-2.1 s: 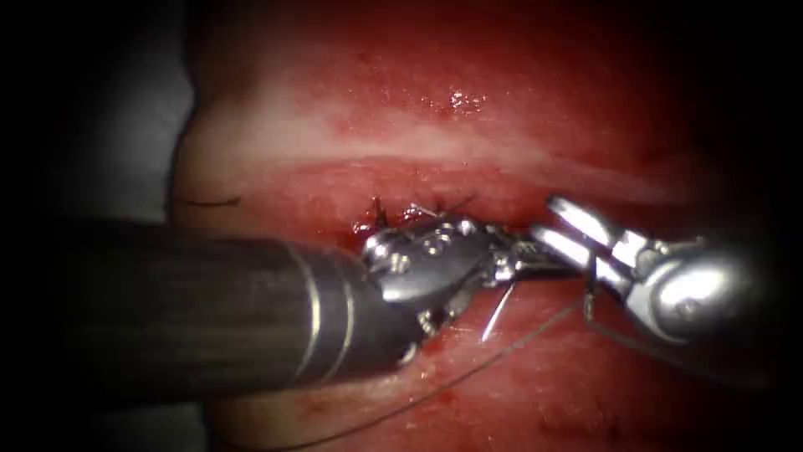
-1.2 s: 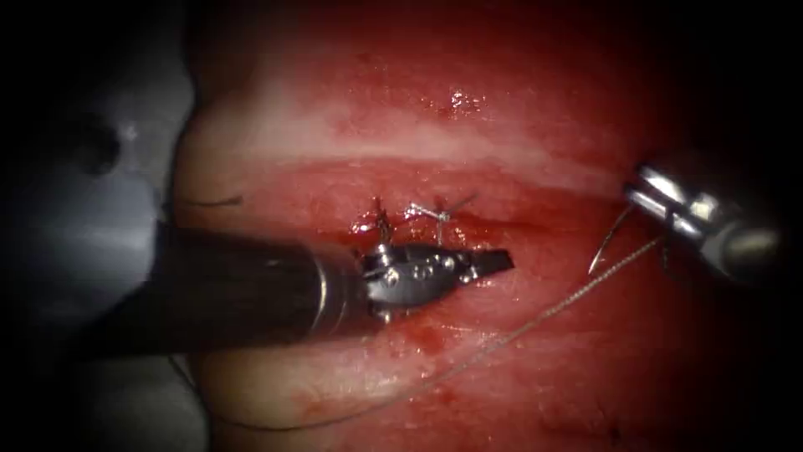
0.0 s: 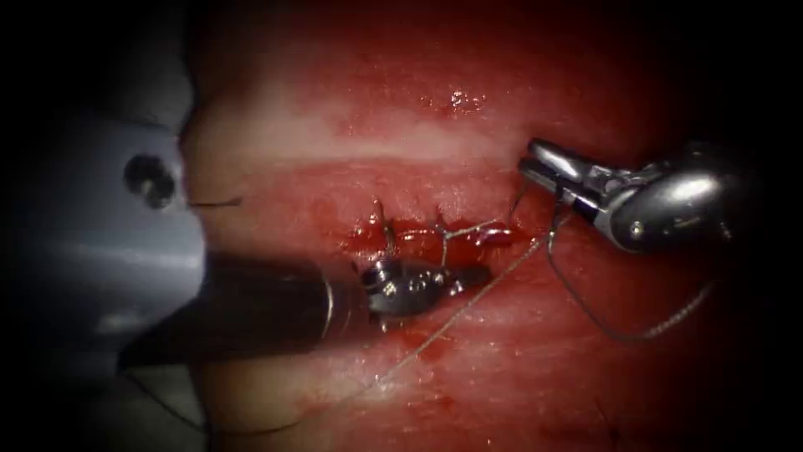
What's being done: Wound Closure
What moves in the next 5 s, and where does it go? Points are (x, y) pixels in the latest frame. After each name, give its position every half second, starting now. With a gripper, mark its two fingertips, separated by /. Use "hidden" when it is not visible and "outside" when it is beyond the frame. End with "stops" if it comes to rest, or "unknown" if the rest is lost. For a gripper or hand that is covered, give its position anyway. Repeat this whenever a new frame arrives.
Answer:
curved suture needle: (521, 195) (520, 203) (518, 212) (514, 213) (503, 233) (504, 240) (511, 237) (518, 226) (518, 212) (510, 192) (503, 173)
gray suture thread: (487, 289) (489, 285) (491, 282) (492, 281) (486, 291) (483, 292) (482, 287) (483, 279) (483, 275) (491, 265) (498, 255)
left gripper: (487, 271)/(489, 280) (487, 284)/(489, 294) (487, 297)/(489, 307) (487, 301)/(489, 311) (488, 303)/(490, 313) (487, 298)/(489, 309) (484, 283)/(487, 294) (479, 253)/(485, 265) (485, 258)/(488, 267) stops
right gripper: (532, 144)/(522, 164) (520, 142)/(511, 161) (508, 140)/(499, 158) (502, 142)/(494, 161) (490, 160)/(483, 177) (488, 172)/(482, 189) (493, 175)/(487, 193) (497, 165)/(491, 185) (493, 158)/(489, 178) (489, 142)/(485, 161) (485, 127)/(482, 145)

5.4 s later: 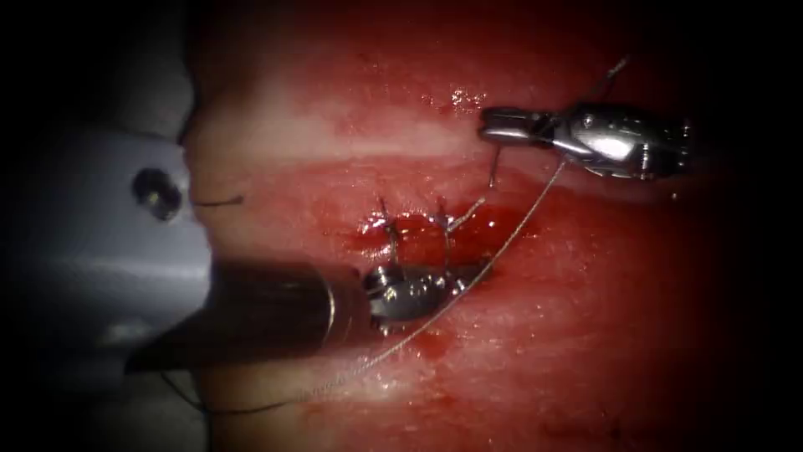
curved suture needle: (497, 157) (491, 166) (489, 183) (492, 229) (492, 231) (492, 225) (493, 216) (495, 212) (494, 227) (490, 238) (492, 223)
gray suture thread: (504, 247) (510, 244) (512, 245) (523, 260) (565, 299) (565, 283) (564, 273) (561, 273) (555, 284) (552, 295) (552, 303)
left gripper: (488, 265)/(491, 274) (489, 266)/(491, 275) (488, 266)/(491, 275) (497, 313)/(502, 324) (494, 369)/(499, 380) (481, 348)/(489, 369) (461, 316)/(467, 338) (451, 301)/(460, 337) (448, 288)/(460, 348) (463, 272)/(468, 345) (485, 257)/(480, 335)
right gripper: (482, 114)/(479, 132) (470, 131)/(468, 147) (465, 152)/(463, 167) (478, 181)/(477, 196) (482, 180)/(481, 195) (492, 169)/(493, 209) (505, 142)/(507, 190) (488, 127)/(487, 150) (488, 144)/(487, 159) (498, 154)/(497, 182) (517, 139)/(514, 187)

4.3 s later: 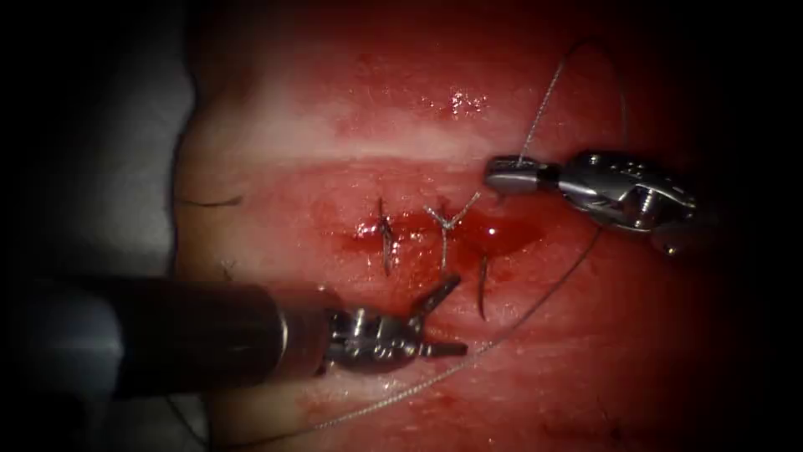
curved suture needle: (489, 247) (492, 223) (492, 223) (489, 216) (486, 247) (488, 269) (513, 260) (537, 250) (538, 245) (534, 242) (538, 247)
gray suture thread: (551, 291) (553, 301) (550, 306) (552, 310) (557, 316) (561, 317) (562, 296) (563, 275) stops
left gripper: (457, 277)/(467, 349) (472, 264)/(469, 339) (504, 247)/(496, 330) (516, 259)/(516, 274) (515, 289)/(516, 305) (519, 313)/(522, 331) (545, 317)/(546, 336) (570, 321)/(570, 341) (571, 314)/(572, 335) (569, 307)/(570, 328) (565, 306)/(565, 326)
right gripper: (487, 166)/(486, 181) (516, 137)/(513, 185) (518, 143)/(514, 190) (516, 152)/(513, 198) (529, 169)/(526, 218) (541, 186)/(540, 235) (550, 202)/(554, 240) (559, 217)/(568, 246) (549, 216)/(556, 240) (531, 213)/(534, 233) (511, 213)/(507, 231)

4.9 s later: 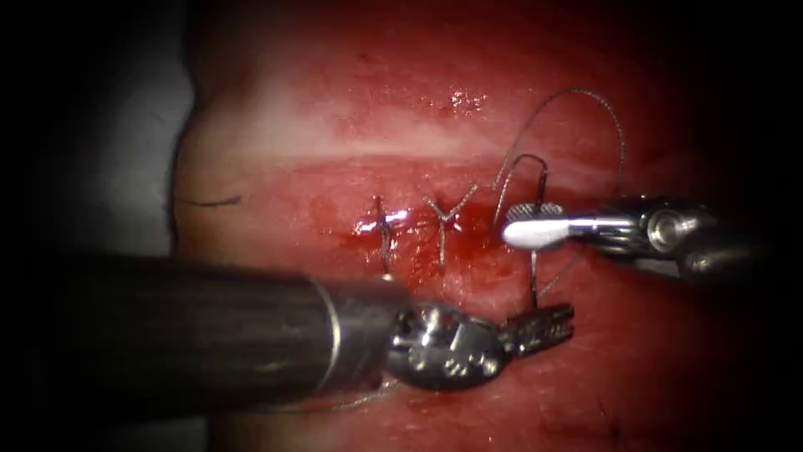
curved suture needle: (536, 246) (548, 252) (560, 259) (560, 263) (553, 265) (547, 259) (533, 229) (510, 198) (503, 198) (501, 198) (507, 196)
gray suture thread: (563, 271) (559, 275) (555, 280) (553, 281) (553, 279) (553, 276) (553, 274) (551, 279) stops
left gripper: (572, 310)/(572, 330) (536, 292)/(536, 308) (499, 274)/(499, 286) (486, 254)/(486, 264) (489, 232)/(489, 242) (488, 219)/(488, 228) (481, 229)/(479, 238) (475, 249)/(471, 256) (470, 255)/(465, 262) (473, 266)/(468, 273) (488, 285)/(485, 293)
right gripper: (508, 215)/(504, 234) (520, 204)/(517, 222) (532, 194)/(529, 211) (534, 189)/(531, 206) (528, 188)/(525, 205) (526, 177)/(523, 195) (519, 143)/(515, 161) (500, 120)/(494, 138) (489, 129)/(482, 148) (486, 137)/(478, 155) (493, 142)/(486, 161)

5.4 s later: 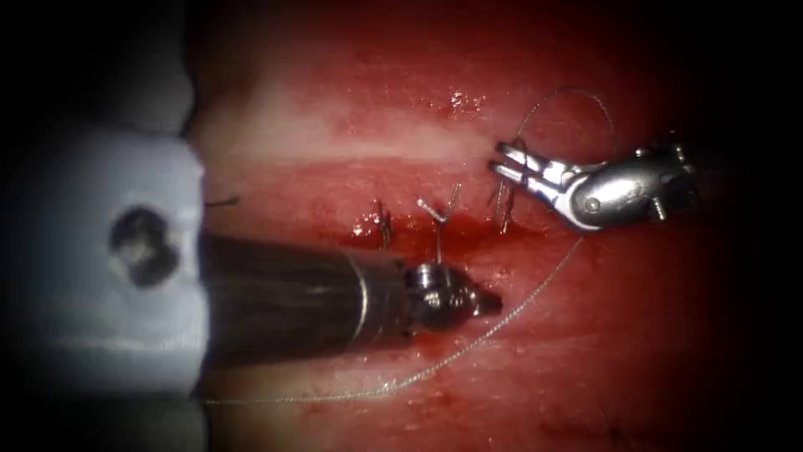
curved suture needle: (512, 195) (502, 191) (501, 191) (497, 194) (498, 208) (493, 263) (493, 259) (493, 238) (492, 235) (493, 248) (480, 299)
gray suture thread: (547, 280) (566, 310) (584, 312) (587, 315) (587, 316) (587, 318) (587, 319) (587, 320) (587, 320) (590, 328) (591, 334)
left gripper: (501, 300)/(498, 309) (493, 308)/(492, 319) (494, 308)/(493, 318) (494, 305)/(493, 315) (493, 305)/(492, 315) (472, 300)/(471, 310) (464, 294)/(463, 315) (485, 290)/(478, 357) (506, 267)/(500, 339) (515, 293)/(515, 311) (499, 335)/(499, 353)
right gripper: (498, 147)/(492, 166) (489, 136)/(482, 156) (488, 132)/(482, 152) (484, 132)/(479, 152) (477, 146)/(474, 162) (463, 209)/(461, 222) (482, 215)/(476, 255) (536, 196)/(537, 237) (541, 200)/(538, 244) (536, 206)/(533, 250) (534, 211)/(532, 255)

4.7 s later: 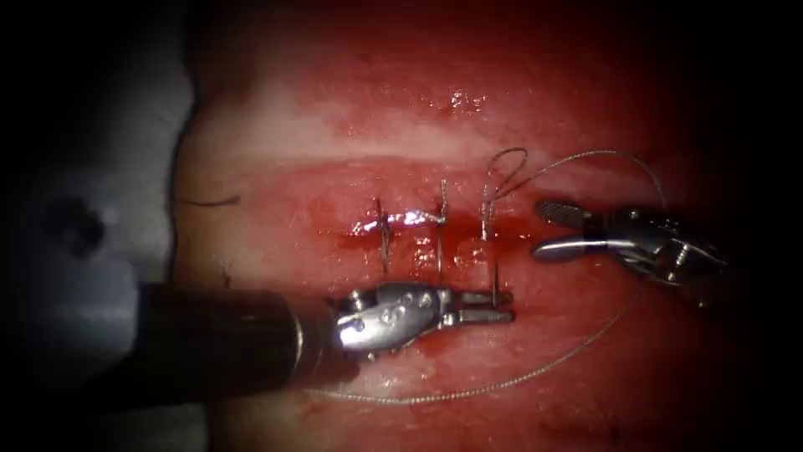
curved suture needle: (493, 257) (470, 326) (443, 363) (418, 389) (409, 378) (399, 367) (393, 361) (414, 384) (383, 337) (321, 254) (247, 184)
gray suture thread: (592, 334) (590, 334) (586, 323) (581, 313) (578, 310) (574, 307) (570, 304) (556, 308) (552, 312) (490, 335) (459, 274)
left gripper: (513, 298)/(514, 315) (489, 360)/(488, 378) (459, 399)/(454, 419) (433, 430)/(425, 450) (425, 426)/(418, 450) (417, 421)/(411, 450) (412, 424)/(407, 450) (432, 447)/(427, 450) (402, 417)/(399, 447) (337, 310)/(339, 344) (260, 227)/(264, 257)
right gripper: (536, 208)/(533, 252) (533, 212)/(531, 257) (516, 231)/(513, 257) (503, 245)/(500, 258) (506, 243)/(503, 267) (509, 240)/(506, 275) (506, 240)/(503, 293) (469, 261)/(468, 282) (481, 292)/(479, 303) (463, 401)/(460, 405) (467, 399)/(466, 450)

